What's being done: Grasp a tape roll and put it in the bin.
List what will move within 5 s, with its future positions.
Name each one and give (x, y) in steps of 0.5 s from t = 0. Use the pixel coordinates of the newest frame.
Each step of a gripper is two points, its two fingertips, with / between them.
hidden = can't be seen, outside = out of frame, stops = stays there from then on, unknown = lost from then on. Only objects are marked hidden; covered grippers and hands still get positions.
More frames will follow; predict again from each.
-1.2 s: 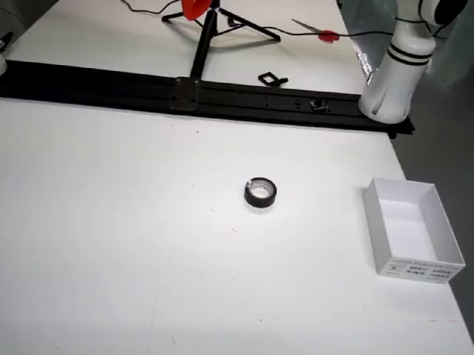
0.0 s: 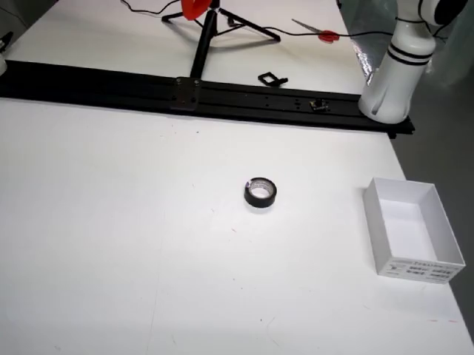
gripper: (198, 11)/(199, 12) (199, 12)/(199, 12) (198, 13)/(199, 13) (204, 17)/(223, 24) (239, 59)/(258, 58) (255, 122)/(267, 109) (268, 157)/(276, 139) (273, 163)/(279, 145) (271, 168)/(277, 147) (257, 170)/(264, 152) (251, 178)/(258, 161)

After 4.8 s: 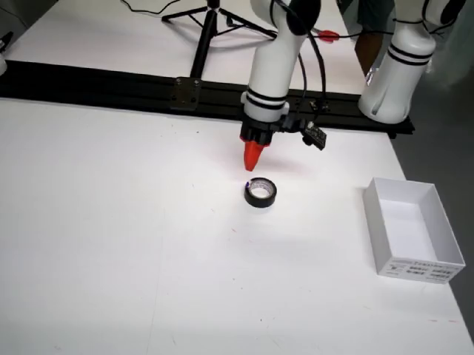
black tape roll: (261, 192) (261, 192) (261, 192) (261, 192) (260, 193) (260, 195) (263, 196) (267, 194) (271, 183) (299, 169) (358, 175)
gripper: (249, 172)/(257, 155) (255, 184)/(261, 167) (262, 188)/(267, 174) (264, 187)/(268, 177) (266, 186)/(268, 178) (266, 186)/(268, 179) (269, 182)/(269, 182) (273, 180)/(273, 179) (277, 169)/(277, 169) (303, 154)/(303, 154) (359, 159)/(359, 159)

